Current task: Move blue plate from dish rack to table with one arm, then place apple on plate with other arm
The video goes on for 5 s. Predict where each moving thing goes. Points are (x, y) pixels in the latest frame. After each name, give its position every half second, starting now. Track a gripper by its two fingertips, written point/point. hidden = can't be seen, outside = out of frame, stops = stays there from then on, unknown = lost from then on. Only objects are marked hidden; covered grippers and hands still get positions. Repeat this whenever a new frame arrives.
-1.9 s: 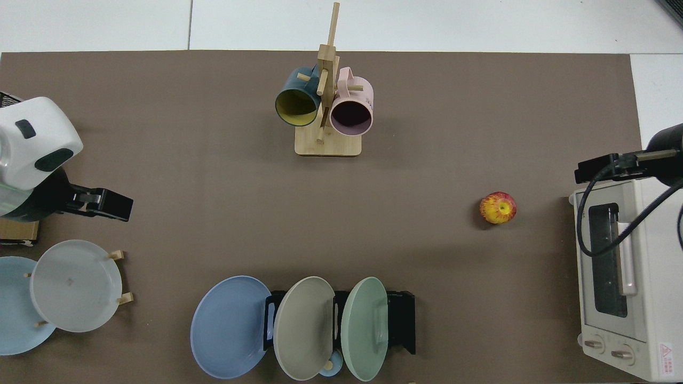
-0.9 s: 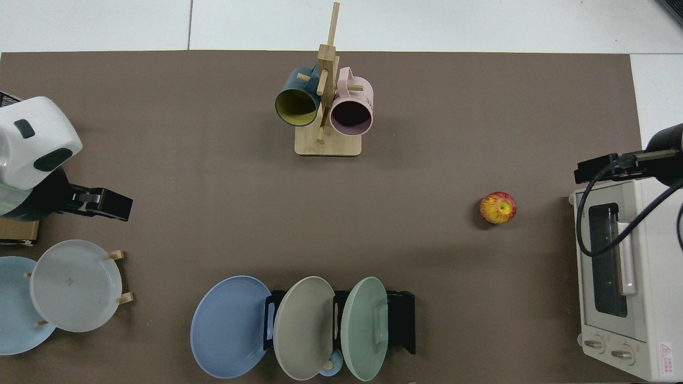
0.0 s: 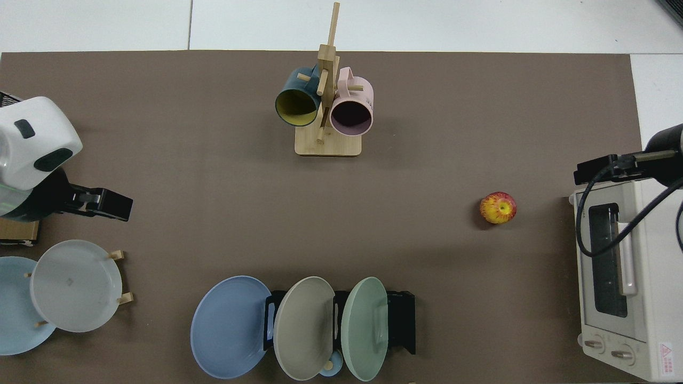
red-yellow apple: (497, 208) (497, 208) (497, 208) (497, 208) (497, 208) (497, 208) (497, 208) (497, 208) (497, 208) (501, 204) (511, 197)
robot's right gripper: (633, 172)/(578, 176) (628, 167)/(574, 170) (609, 161)/(557, 166) (580, 157)/(531, 164) (564, 172)/(517, 177) (545, 189)/(501, 192) (525, 199)/(485, 203) (514, 205)/(477, 209) (510, 208)/(478, 211) (509, 206)/(479, 209) (523, 197)/(491, 200)

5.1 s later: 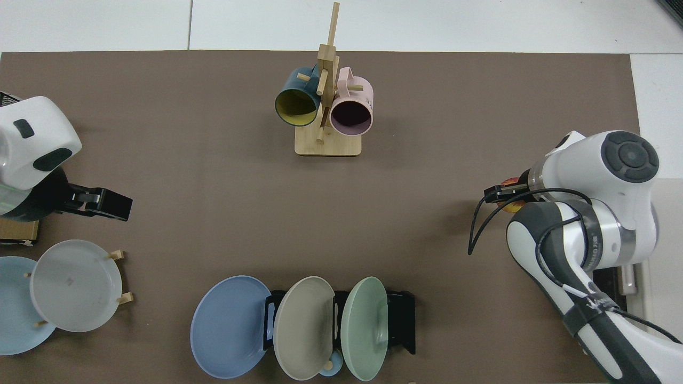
red-yellow apple: (514, 195) (534, 189) (561, 194) (574, 200) (578, 205) stops
blue plate: (232, 326) (232, 326) (232, 326) (232, 326) (232, 326) (232, 326) (232, 326) (235, 326) (230, 322) (198, 296) (202, 281)
robot's left gripper: (125, 215)/(64, 208) (125, 215)/(64, 208) (125, 215)/(64, 208) (124, 216)/(63, 209) (122, 219)/(60, 213) (156, 276)/(100, 270) (213, 320)/(170, 313) (212, 325)/(197, 322) (200, 321)/(195, 320) (157, 300)/(152, 300) (189, 254)/(185, 254)
robot's right gripper: (526, 196)/(494, 199) (545, 190)/(510, 194) (572, 196)/(532, 200) (590, 210)/(548, 213) stops

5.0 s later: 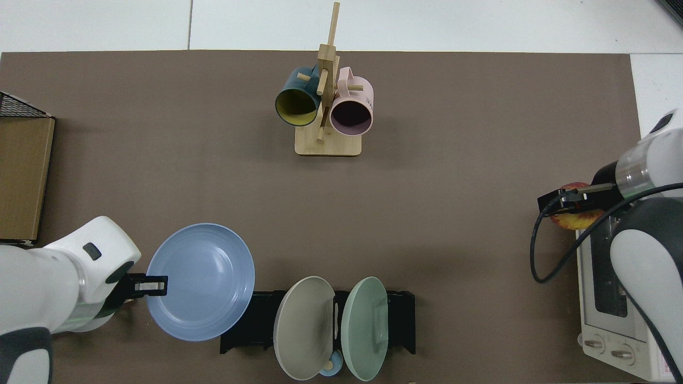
red-yellow apple: (576, 206) (576, 206) (576, 206) (554, 209) (509, 209) (424, 212) hidden hidden hidden hidden (320, 229)
blue plate: (201, 282) (230, 253) (314, 222) (322, 223) stops
robot's left gripper: (187, 256)/(183, 256) (260, 219)/(257, 220) (299, 219)/(283, 219) (284, 210)/(258, 209) (212, 220)/(174, 213) (170, 203)/(113, 195) (162, 204)/(105, 196) (155, 203)/(97, 196) (148, 202)/(89, 196) stops
robot's right gripper: (589, 209)/(547, 212) (589, 209)/(547, 212) (587, 209)/(545, 213) (565, 211)/(525, 215) (511, 212)/(471, 215) (443, 216)/(405, 216) (384, 227)/(348, 223) (344, 235)/(311, 229) (343, 232)/(312, 227) (342, 232)/(304, 224) (376, 200)/(333, 191)

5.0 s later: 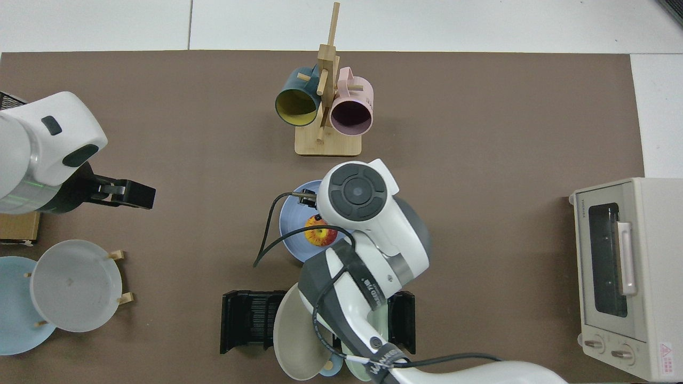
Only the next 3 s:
robot's right gripper: (382, 198)/(338, 189) (501, 157)/(453, 156) (586, 162)/(534, 165) (617, 181)/(563, 186) (621, 181)/(566, 186) (636, 181)/(581, 184) (626, 179)/(571, 183)

